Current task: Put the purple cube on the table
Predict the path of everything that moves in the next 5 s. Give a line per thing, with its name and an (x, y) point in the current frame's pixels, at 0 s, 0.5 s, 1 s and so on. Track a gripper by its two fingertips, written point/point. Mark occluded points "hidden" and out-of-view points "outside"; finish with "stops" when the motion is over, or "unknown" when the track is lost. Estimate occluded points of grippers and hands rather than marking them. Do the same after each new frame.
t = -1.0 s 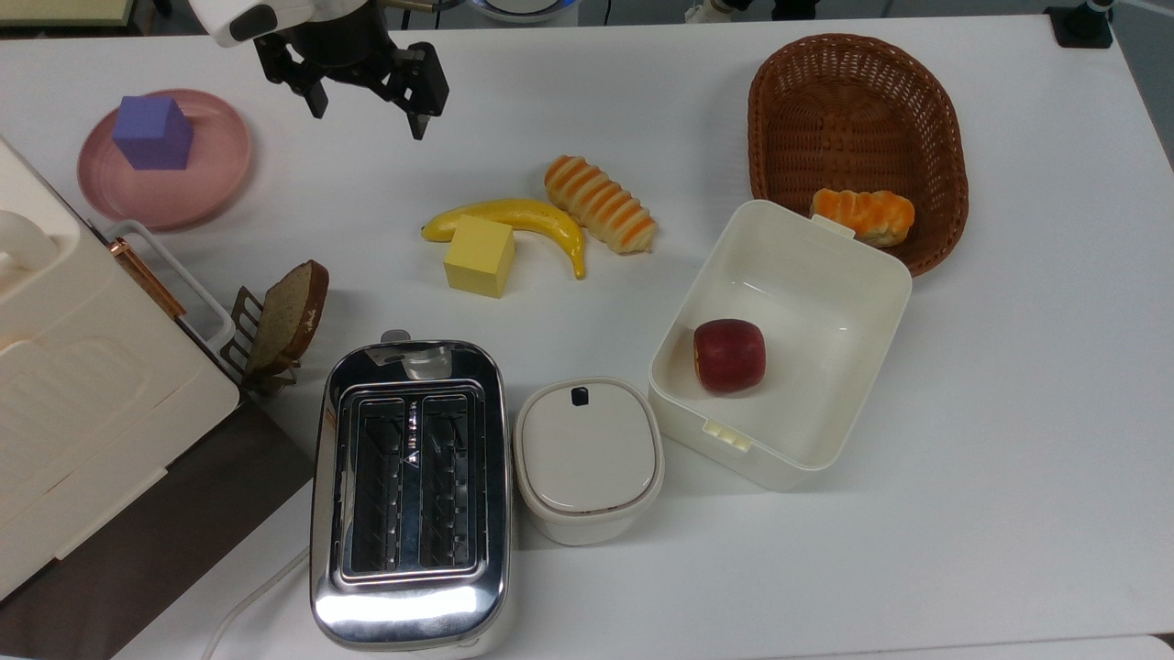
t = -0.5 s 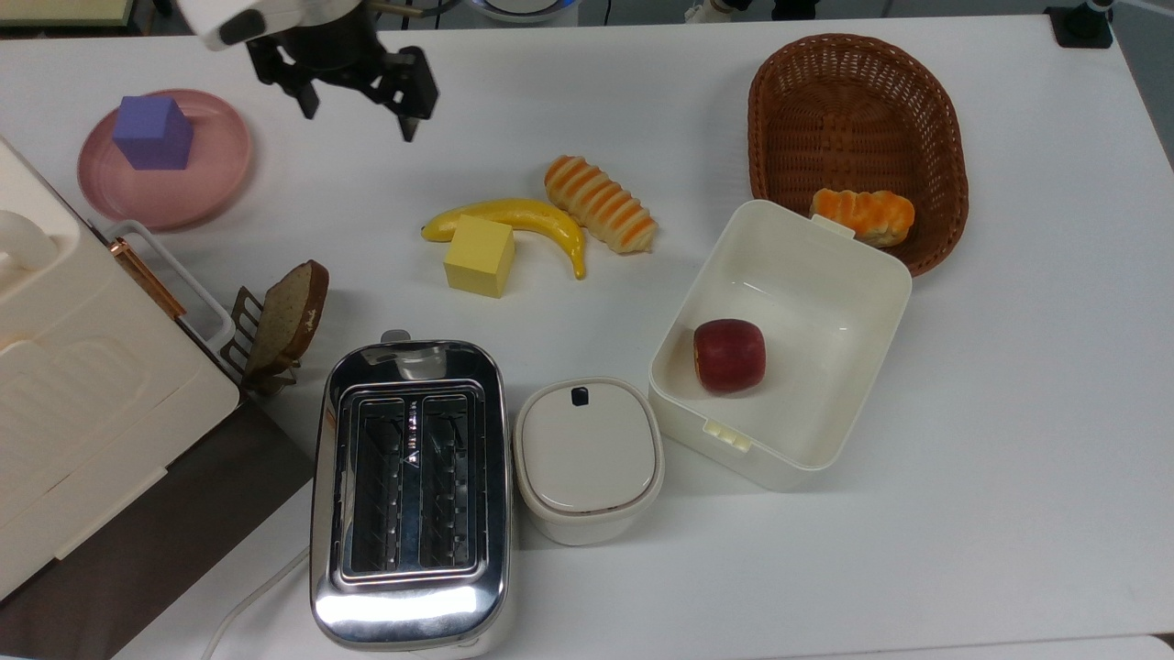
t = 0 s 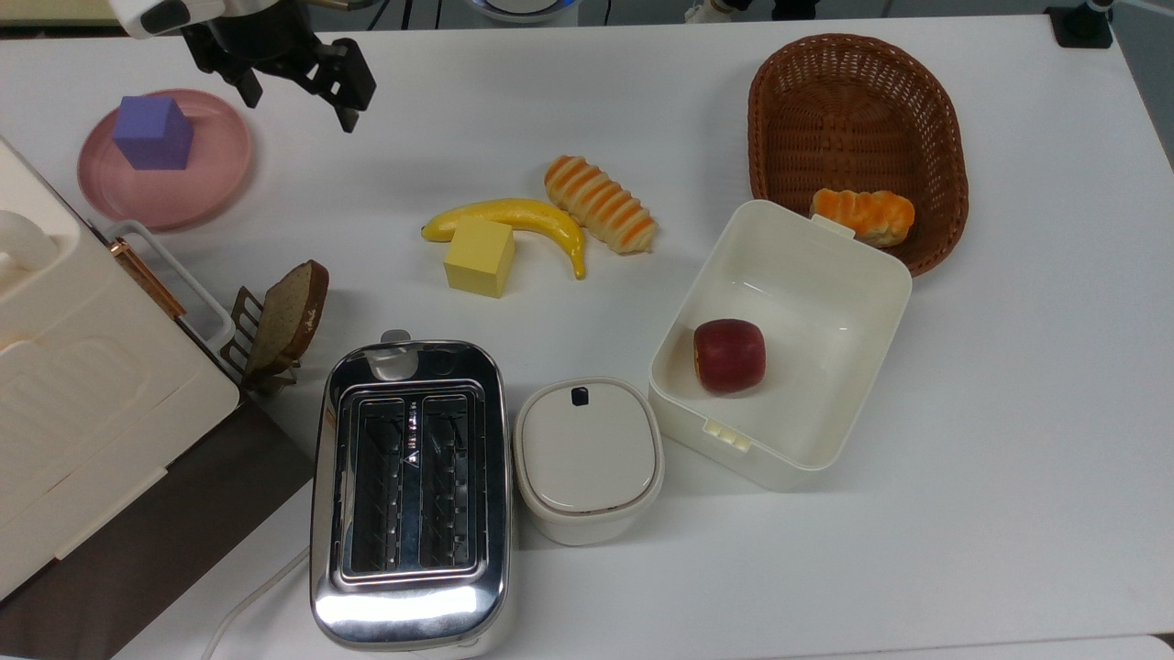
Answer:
purple cube: (152, 132) (152, 132) (152, 132) (152, 132) (152, 132) (158, 125) (212, 137) (336, 212) (354, 244) stops
gripper: (258, 101)/(347, 123) (141, 60)/(227, 82) (112, 97)/(190, 121) (100, 94)/(178, 109) (97, 109)/(175, 121) (135, 134)/(183, 141) (179, 135)/(226, 139) (313, 216)/(360, 222) (321, 238)/(400, 250) (374, 170)/(462, 190) (400, 114)/(494, 131)

